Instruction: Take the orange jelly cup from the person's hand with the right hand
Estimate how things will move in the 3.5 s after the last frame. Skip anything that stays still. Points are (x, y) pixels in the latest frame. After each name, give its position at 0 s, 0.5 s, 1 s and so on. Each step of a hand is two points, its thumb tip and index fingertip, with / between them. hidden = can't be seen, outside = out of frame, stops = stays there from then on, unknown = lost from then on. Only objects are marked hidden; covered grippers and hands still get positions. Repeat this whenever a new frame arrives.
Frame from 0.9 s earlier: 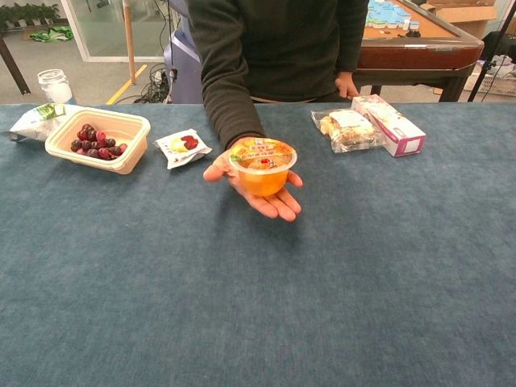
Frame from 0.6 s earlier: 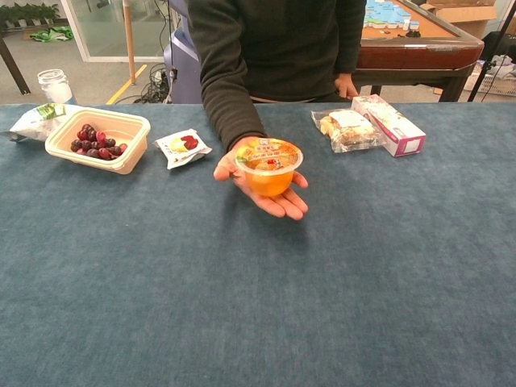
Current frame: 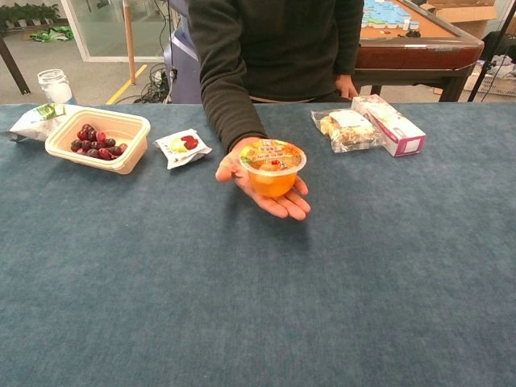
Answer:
orange jelly cup: (272, 166) (276, 167) (279, 168) (280, 168) (285, 155) (369, 131) (405, 160) (399, 170)
human hand on the left: (219, 178)/(285, 216) (222, 180)/(288, 216) (222, 184)/(290, 218) (221, 189)/(291, 219) (227, 185)/(301, 205) (226, 183)/(301, 199) stops
robot hand: outside (431, 185)/(368, 108) (313, 191)/(259, 120) (279, 195)/(240, 126) (270, 172)/(251, 152) (353, 147)/(333, 127) (390, 175)/(372, 157) (402, 177)/(370, 144)

